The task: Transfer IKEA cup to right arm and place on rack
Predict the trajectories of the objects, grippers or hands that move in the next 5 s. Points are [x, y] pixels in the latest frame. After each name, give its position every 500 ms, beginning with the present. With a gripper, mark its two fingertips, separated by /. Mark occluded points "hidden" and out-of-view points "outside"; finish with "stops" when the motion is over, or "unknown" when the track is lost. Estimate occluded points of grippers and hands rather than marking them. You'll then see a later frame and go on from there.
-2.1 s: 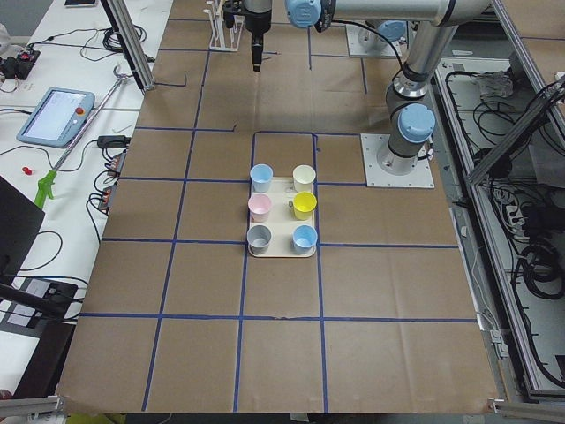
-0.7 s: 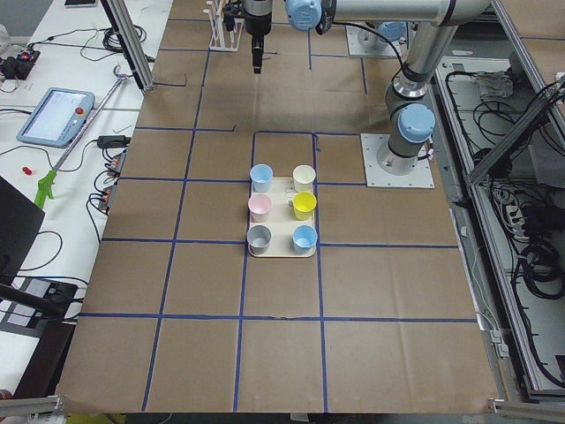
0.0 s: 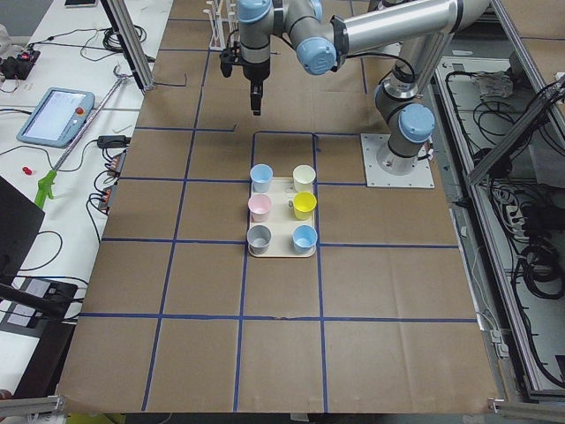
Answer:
light blue cup: [261, 178] [261, 178] [261, 178] [261, 178] [261, 178] [261, 178] [260, 179] [258, 177] [244, 154] [220, 106] [204, 66]
robot's left gripper: [258, 114]/[259, 94] [261, 145]/[264, 124] [258, 162]/[261, 141] [261, 172]/[263, 152] [266, 176]/[268, 157] [265, 177]/[267, 157] [263, 175]/[265, 163] [260, 169]/[260, 169] [247, 149]/[247, 148] [222, 102]/[222, 101] [204, 51]/[204, 50]
robot's right gripper: [263, 12]/outside [246, 6]/outside outside outside outside/[259, 7] outside/[262, 12] outside/[258, 4] outside outside/[262, 7] stops

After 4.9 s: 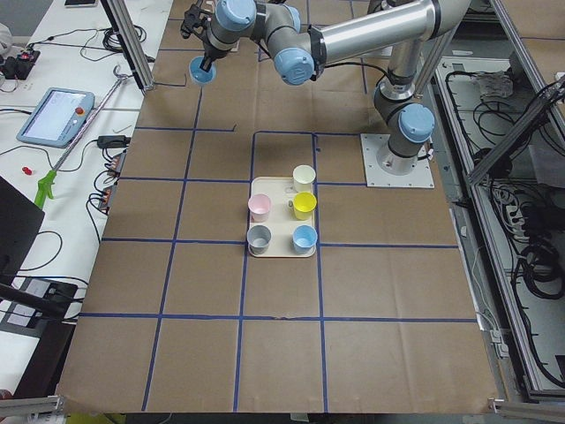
light blue cup: [202, 71] [211, 54] [220, 37] [232, 28] [236, 27] stops
robot's left gripper: [207, 61]/[207, 60] [208, 34]/[209, 33] [226, 30]/[227, 30] [244, 24]/[244, 23] [249, 23]/[249, 23] stops
robot's right gripper: outside/[265, 8] outside/[263, 8] outside/[260, 15] outside/[256, 19] [239, 3]/[253, 23] [232, 7]/[246, 27] [228, 9]/[243, 29] [228, 13]/[243, 33] [228, 14]/[243, 33] [229, 19]/[243, 36] [230, 22]/[240, 35]

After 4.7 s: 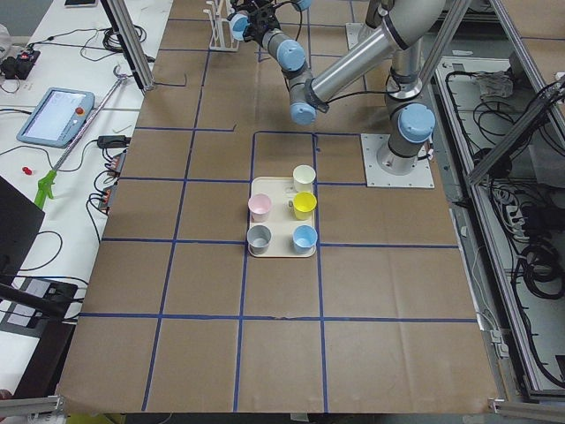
light blue cup: [239, 26] [239, 27] [238, 26] [234, 22] [230, 19] hidden hidden hidden [200, 0] [203, 2] [206, 13]
robot's left gripper: [250, 22]/[250, 22] [248, 21]/[249, 21] [240, 26]/[253, 19] [231, 35]/[251, 22] [215, 53]/[232, 35] [204, 72]/[213, 50] [233, 77]/[237, 58] [252, 74]/[254, 56] stops
robot's right gripper: [230, 21]/[241, 36] [230, 21]/[240, 35] [230, 21]/[240, 35] [228, 19]/[239, 33] [219, 8]/[228, 22] outside/[219, 4] outside outside outside outside [201, 5]/outside

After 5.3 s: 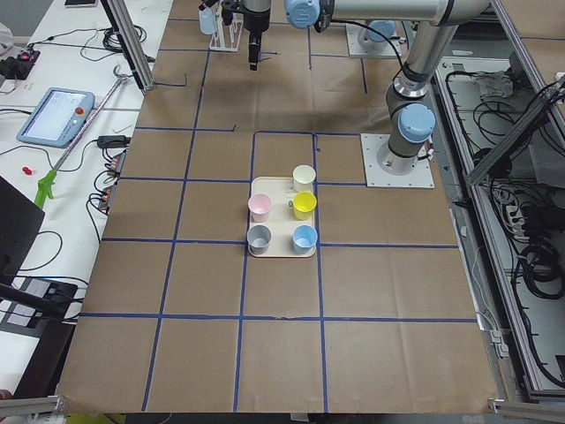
robot's left gripper: [254, 71]/[256, 53] [254, 70]/[256, 52] [254, 70]/[256, 52] [254, 70]/[256, 52] [256, 71]/[258, 53] [256, 71]/[258, 53] [256, 71]/[258, 53] [258, 73]/[260, 56] [279, 107]/[280, 88] [312, 144]/[310, 123] [317, 163]/[315, 142]
robot's right gripper: [201, 8]/[202, 1] [202, 8]/outside [202, 7]/outside outside outside outside outside outside outside/[239, 8] outside/[248, 17] outside/[248, 18]

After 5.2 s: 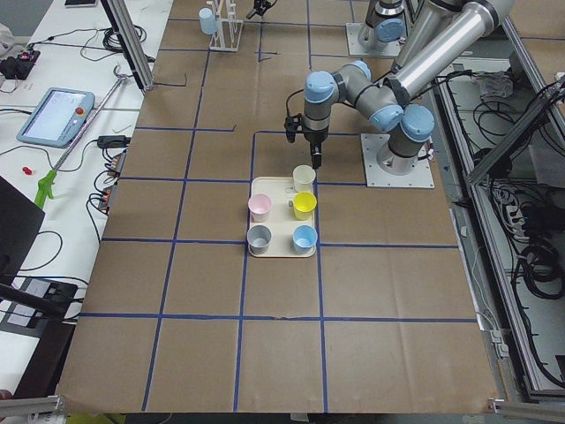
cream cup: [304, 178] [304, 178] [304, 179] [301, 178] [292, 173] [264, 148] [222, 106] [205, 52] [212, 39] [221, 30] [224, 29]
robot's left gripper: [315, 167]/[313, 147] [307, 176]/[305, 156] [304, 177]/[303, 158] [306, 177]/[305, 169] [298, 170]/[298, 170] [271, 145]/[271, 144] [225, 98]/[225, 98] [211, 44]/[212, 44] [225, 36]/[226, 36] [234, 27]/[234, 27] [237, 28]/[238, 27]

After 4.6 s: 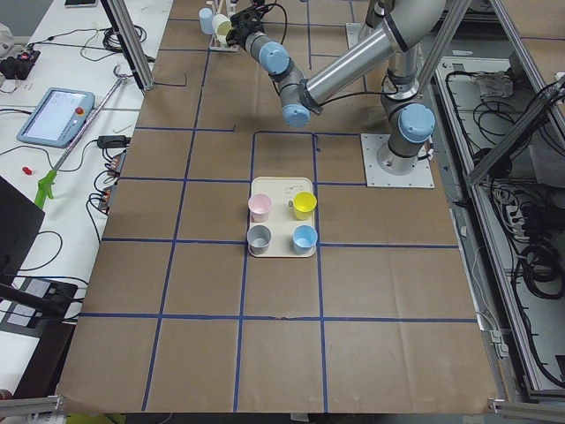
robot's left gripper: [234, 26]/[235, 26] [237, 28]/[238, 27] [238, 28]/[238, 28] [238, 27]/[239, 27] [238, 27]/[239, 26] [238, 26]/[239, 26] [238, 26]/[239, 25] [238, 25]/[239, 25] [238, 25]/[239, 25] [232, 28]/[241, 23] [226, 34]/[247, 22]
robot's right gripper: [234, 4]/[246, 23] [235, 6]/[248, 25] [231, 9]/[244, 28] [222, 12]/[235, 32] [217, 14]/[231, 34] [215, 19]/[229, 38] [215, 19]/[229, 39] stops

